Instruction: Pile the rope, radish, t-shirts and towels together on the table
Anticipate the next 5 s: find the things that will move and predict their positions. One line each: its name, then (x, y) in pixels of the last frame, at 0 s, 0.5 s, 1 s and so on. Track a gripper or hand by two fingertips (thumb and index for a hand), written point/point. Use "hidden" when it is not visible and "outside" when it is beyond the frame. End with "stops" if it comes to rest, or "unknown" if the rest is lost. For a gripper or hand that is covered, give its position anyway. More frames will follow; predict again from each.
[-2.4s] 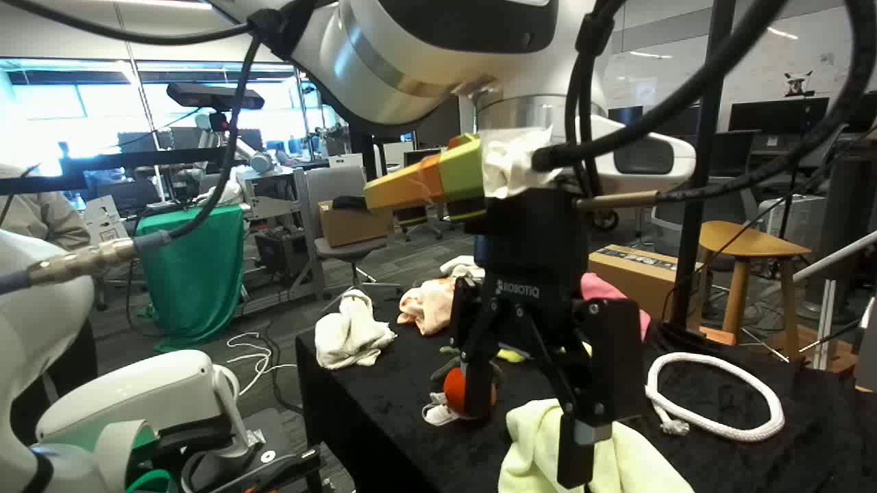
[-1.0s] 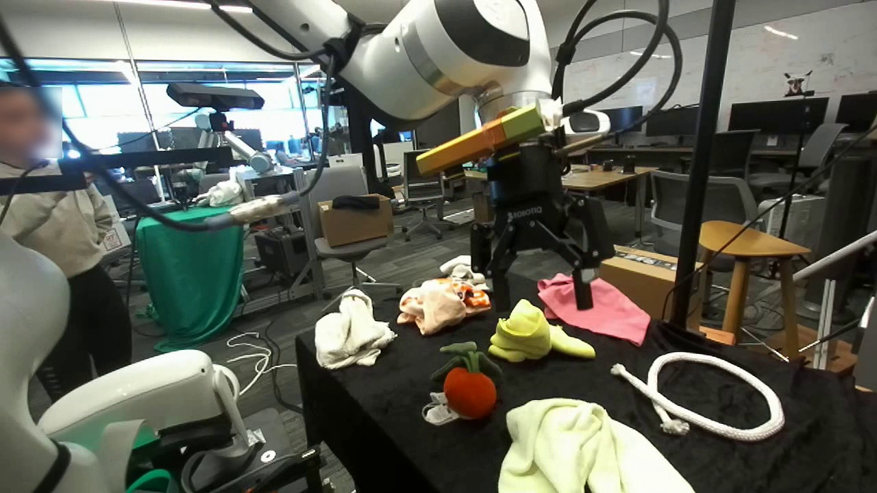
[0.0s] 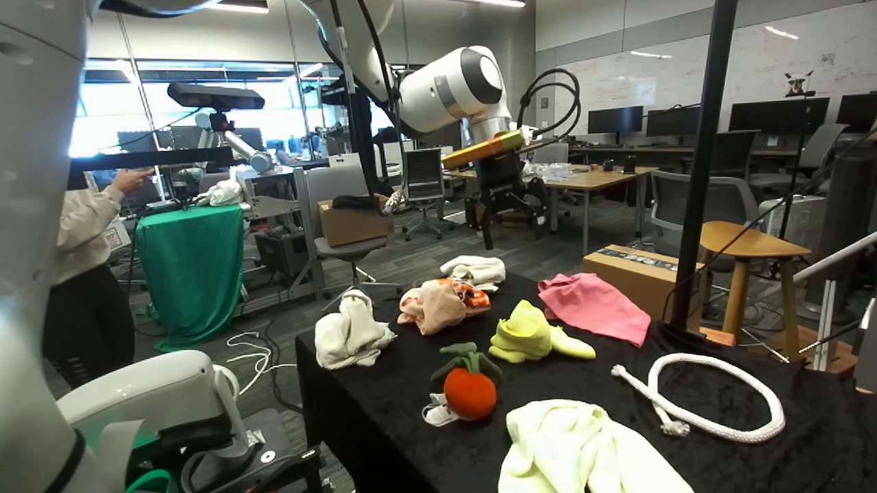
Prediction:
human hand on the left: (141, 171)/(153, 173) (151, 181)/(163, 184) (152, 185)/(162, 189) outside outside outside outside outside outside outside outside
gripper: (540, 238)/(494, 248) (502, 239)/(462, 249) (471, 253)/(436, 255) (468, 254)/(437, 250) (470, 260)/(441, 255) (470, 258)/(442, 253) (468, 268)/(441, 262) (471, 266)/(446, 261) (485, 267)/(460, 262) (485, 271)/(470, 269) (479, 272)/(475, 272)

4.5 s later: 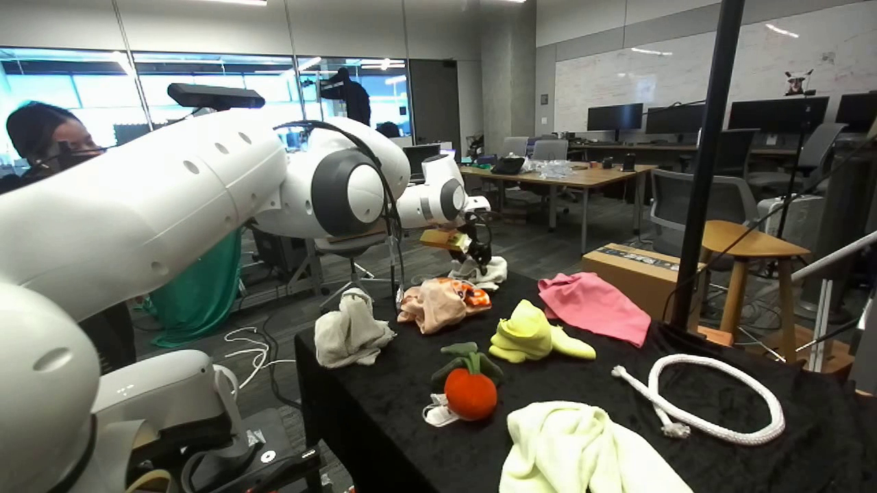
white towel: (478, 271) (480, 272) (484, 268) (510, 255) (554, 242) (592, 236) (628, 253) (675, 299) (722, 338) (729, 352) (731, 396)
gripper: (485, 272)/(469, 269) (479, 272)/(475, 272) (484, 264)/(480, 264) (512, 237)/(508, 238) (562, 215)/(557, 217) (598, 212)/(593, 214) (631, 220)/(625, 222) (676, 270)/(669, 271) (732, 322)/(725, 321) (734, 326)/(725, 324) (726, 323)/(696, 316)

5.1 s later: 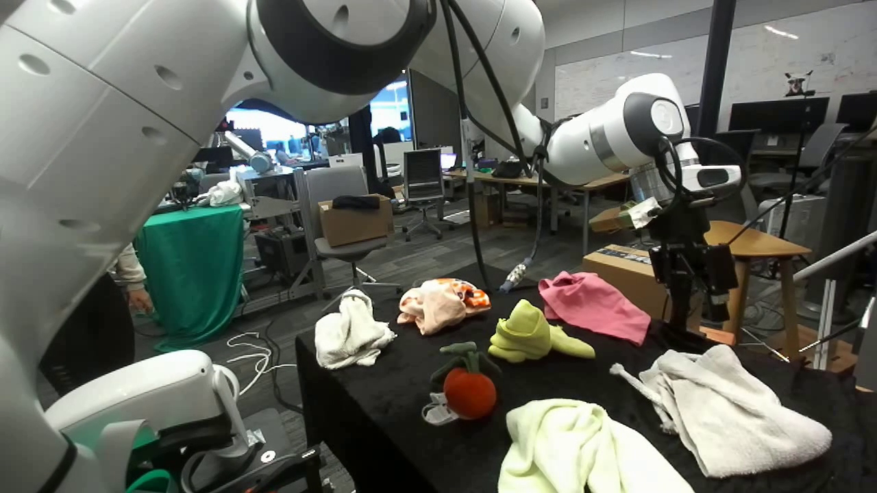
human hand on the right: (134, 308)/(145, 315) (129, 306)/(138, 313) (123, 304)/(132, 310) outside outside outside outside outside outside (151, 301)/(159, 307) (143, 306)/(152, 312)
gripper: (722, 320)/(687, 312) (664, 293)/(623, 288) (613, 277)/(571, 276) (593, 275)/(552, 272) (573, 296)/(538, 285) (570, 294)/(538, 281) (574, 301)/(544, 290) (578, 303)/(562, 299) (576, 299)/(574, 298) (584, 284)/(582, 284) (603, 278)/(601, 278)

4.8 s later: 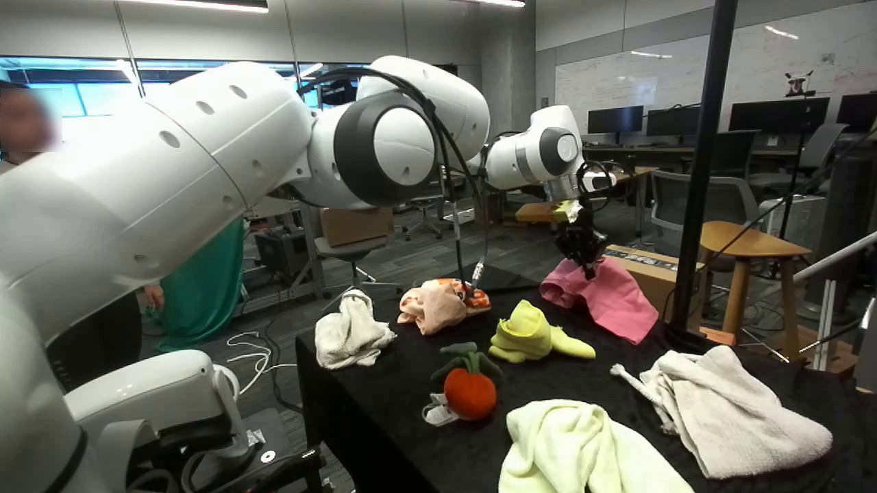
pink towel: (603, 294) (613, 297) (665, 337) (718, 364) (710, 357) (698, 356) (702, 366) stops
human hand on the right: (149, 303)/(158, 310) (134, 310)/(144, 317) (130, 315)/(139, 321) stops
gripper: (591, 277)/(589, 277) (628, 291)/(626, 290) (690, 340)/(688, 339) (772, 393)/(770, 391) (732, 364)/(731, 362) (677, 350)/(676, 348) (703, 388)/(702, 385) (717, 406)/(713, 395) (717, 392)/(699, 364) (686, 375)/(650, 344) (612, 371)/(572, 346)

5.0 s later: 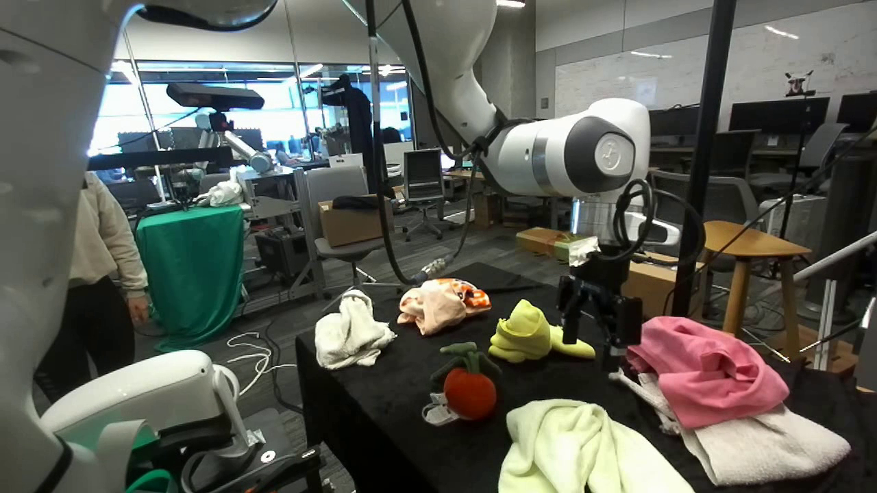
large pale yellow towel: (586, 456) (586, 456) (586, 456) (586, 456) (588, 457) (602, 448) (642, 424) (663, 407) (664, 399) (666, 395) (674, 408)
gripper: (612, 371)/(572, 346) (585, 408)/(547, 378) (570, 435)/(537, 399) (574, 457)/(541, 417) (568, 462)/(551, 437) (589, 431)/(585, 426) (634, 387)/(631, 383) (665, 331)/(662, 327) (652, 317)/(650, 313) (655, 357)/(653, 354) (677, 388)/(675, 384)

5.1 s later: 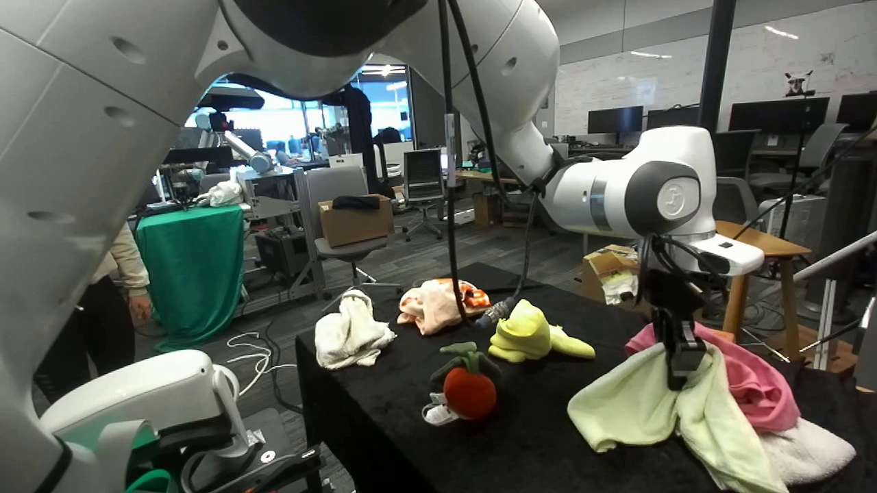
small yellow-green towel: (536, 336) (536, 336) (536, 336) (536, 336) (536, 336) (536, 337) (533, 337) (529, 336) (532, 336) (548, 336) (599, 337)
human hand on the left: outside outside outside (101, 207)/(114, 208) (111, 228)/(125, 229) outside outside outside outside outside outside
gripper: (679, 389)/(675, 383) (669, 373)/(649, 352) (654, 325)/(618, 306) (598, 309)/(561, 296) (567, 328)/(534, 315) (571, 342)/(537, 329) (553, 333)/(523, 317) (535, 337)/(508, 318) (529, 339)/(514, 328) (544, 336)/(540, 332) (593, 325)/(588, 321)

